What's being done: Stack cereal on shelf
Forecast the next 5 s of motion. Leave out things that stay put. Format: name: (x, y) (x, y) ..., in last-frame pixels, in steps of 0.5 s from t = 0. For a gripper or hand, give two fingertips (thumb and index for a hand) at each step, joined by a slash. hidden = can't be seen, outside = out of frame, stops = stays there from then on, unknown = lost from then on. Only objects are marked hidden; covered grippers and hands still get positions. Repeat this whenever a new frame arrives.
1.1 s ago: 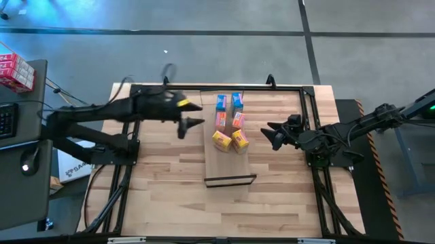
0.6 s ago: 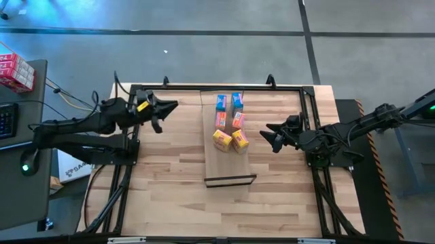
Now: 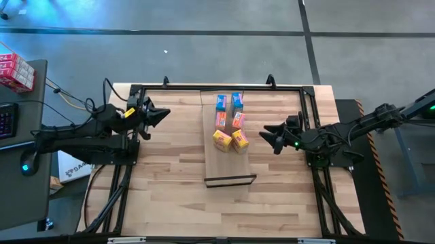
robot's left gripper: (171, 111)/(171, 111) (168, 116)/(168, 116) (160, 122)/(160, 122) (168, 129)/(168, 129) (171, 131)/(171, 131) stops
robot's right gripper: (259, 132)/(264, 127) (260, 135)/(260, 134) (260, 134)/(260, 134) (261, 136)/(261, 136) (261, 137)/(261, 137) (265, 134)/(265, 134) (278, 143)/(278, 143) (275, 148)/(275, 148) stops

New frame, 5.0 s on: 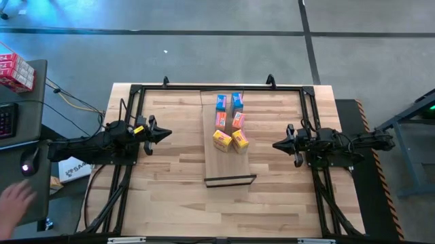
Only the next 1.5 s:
human hand: (3, 194)/(15, 184) (6, 185)/(17, 174) (10, 176)/(19, 164) (12, 169)/(21, 156)

